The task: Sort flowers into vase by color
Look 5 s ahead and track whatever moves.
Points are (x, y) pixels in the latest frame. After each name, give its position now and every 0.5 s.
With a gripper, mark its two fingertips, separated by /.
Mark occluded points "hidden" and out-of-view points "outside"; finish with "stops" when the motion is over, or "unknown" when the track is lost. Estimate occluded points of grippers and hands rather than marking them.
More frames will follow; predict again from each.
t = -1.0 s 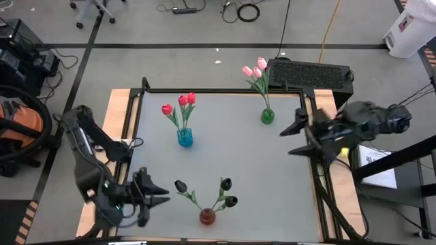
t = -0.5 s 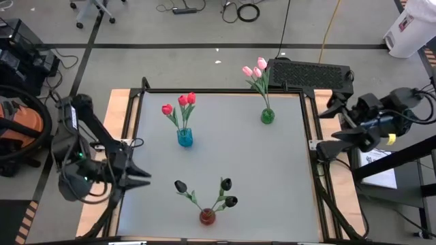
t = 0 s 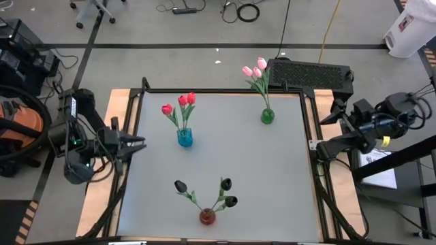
robot's left gripper: (147, 140)/(147, 147) (150, 140)/(151, 144) (152, 145)/(151, 149) (155, 154)/(155, 158) (155, 157)/(156, 161) (151, 165)/(150, 171) (148, 169)/(147, 174) (148, 169)/(147, 174) (157, 163)/(157, 168) (165, 164)/(163, 169) (171, 162)/(169, 167)
robot's right gripper: (328, 140)/(318, 125) (318, 146)/(307, 130) (300, 153)/(292, 137) (283, 160)/(278, 146) (276, 157)/(274, 144) stops

